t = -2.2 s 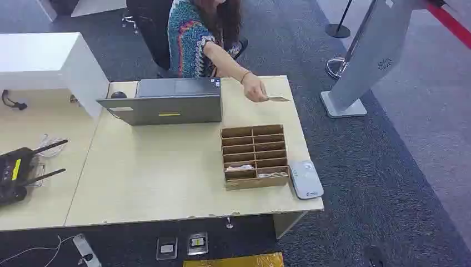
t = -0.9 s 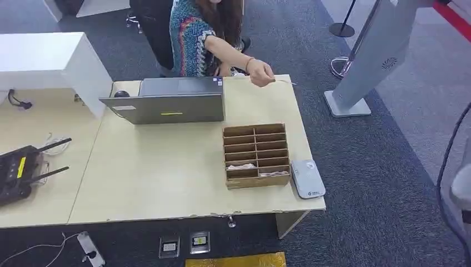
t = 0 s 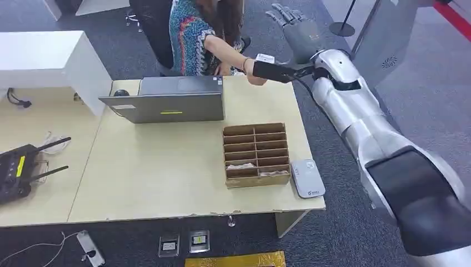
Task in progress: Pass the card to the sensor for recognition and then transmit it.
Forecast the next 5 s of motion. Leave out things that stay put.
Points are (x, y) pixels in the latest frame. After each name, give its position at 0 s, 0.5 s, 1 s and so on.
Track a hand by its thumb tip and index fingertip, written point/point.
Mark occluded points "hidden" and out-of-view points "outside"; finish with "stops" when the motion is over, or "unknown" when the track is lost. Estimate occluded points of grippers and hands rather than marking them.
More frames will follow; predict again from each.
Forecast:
gold card: (280, 74) (273, 74) (272, 74) (274, 71) (276, 65) (282, 71) (300, 89) (313, 105) (313, 123) (309, 141) (305, 152)
robot hand: (271, 61)/(266, 13) (266, 73)/(260, 27) (267, 77)/(260, 33) (270, 74)/(265, 46) (274, 69)/(272, 61) (281, 74)/(279, 67) (300, 90)/(298, 84) (312, 107)/(311, 101) (312, 124)/(311, 119) (308, 142)/(307, 137) (305, 154)/(303, 149)
human hand on the left: (269, 75)/(266, 80) (262, 76)/(259, 83) (260, 73)/(258, 80) (264, 71)/(262, 76) (268, 68)/(266, 72) (269, 56)/(268, 61) (258, 55)/(261, 59) outside outside outside outside
human hand on the right: (217, 72)/(222, 76) (217, 72)/(222, 76) (217, 72)/(221, 76) (216, 72)/(221, 76) (216, 72)/(221, 76) (217, 72)/(221, 76) (217, 73)/(222, 76) (208, 72)/(203, 75) stops

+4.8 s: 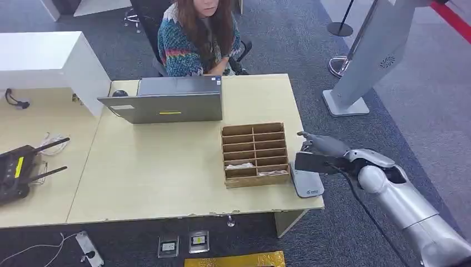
gold card: (305, 150) (305, 156) (307, 164) (308, 168) (308, 168) (313, 135) (318, 49) (284, 4) (255, 26) (248, 33) (241, 74)
robot hand: (305, 152)/(303, 147) (305, 158)/(303, 153) (307, 167)/(306, 161) (308, 170)/(307, 165) (308, 170)/(308, 165) (315, 137)/(313, 132) (324, 50)/(321, 42) (291, 9)/(288, 0) (257, 31)/(251, 18) (250, 38)/(244, 27) (244, 61)/(246, 16)
human hand on the left: outside outside outside outside outside outside outside (266, 24)/(273, 31) (253, 46)/(259, 54) (244, 46)/(249, 54) (243, 74)/(248, 79)

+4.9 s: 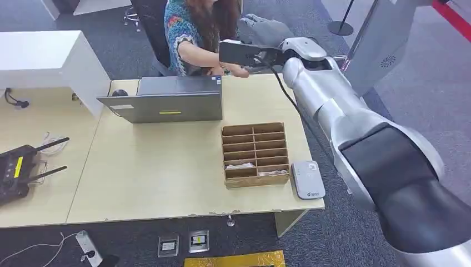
gold card: (241, 71) (240, 89) stops
robot hand: (244, 68)/(241, 19) (248, 35)/(265, 3) (269, 52)/(285, 13) (293, 97)/(303, 48) (295, 129)/(299, 76) (294, 154)/(294, 103) (281, 165)/(286, 124) (275, 177)/(281, 140) (277, 177)/(283, 134) (279, 177)/(288, 130) (283, 182)/(294, 137)
human hand on the left: (243, 69)/(248, 74) (243, 91)/(249, 95) (231, 63)/(233, 68) (251, 62)/(255, 64) outside outside outside outside outside outside outside
human hand on the right: (209, 73)/(213, 76) outside (210, 73)/(214, 76) outside outside (220, 73)/(222, 76) stops

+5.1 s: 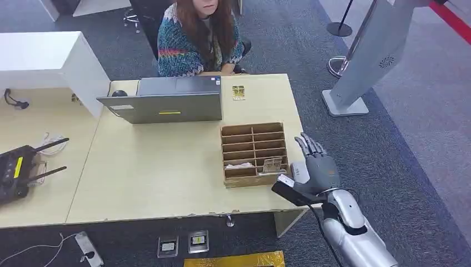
robot hand: (283, 183)/(295, 138) (284, 184)/(296, 142) (278, 180)/(288, 138) (269, 167)/(275, 119) (267, 166)/(269, 118) (275, 171)/(271, 129) (276, 173)/(271, 132) (271, 177)/(264, 135) (267, 178)/(259, 139) (268, 177)/(261, 139) (269, 177)/(263, 140)

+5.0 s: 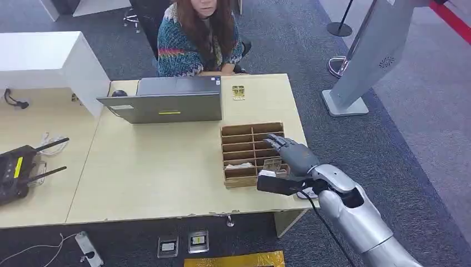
shiny translucent card: (272, 166) (272, 166) (273, 165) (274, 164) (284, 133) (298, 70) (294, 24) (275, 39) (253, 70) (248, 77) (247, 78)
robot hand: (269, 177)/(263, 140) (273, 173)/(266, 146) (276, 166)/(271, 156) (277, 164)/(272, 158) (287, 134)/(282, 128) (301, 71)/(295, 64) (298, 25)/(293, 18) (278, 40)/(273, 32) (254, 71)/(250, 61) (248, 71)/(248, 51) (247, 66)/(251, 39)
human hand on the left: outside outside outside outside outside outside (249, 72)/(255, 74) (248, 74)/(251, 80) (246, 78)/(246, 87) (248, 80)/(248, 88) (249, 83)/(250, 89)

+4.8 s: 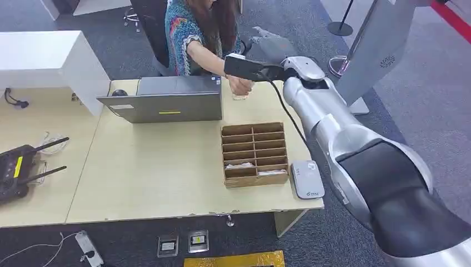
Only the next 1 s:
human hand on the left: (249, 81)/(250, 88) (247, 87)/(250, 91) (245, 92)/(250, 95)

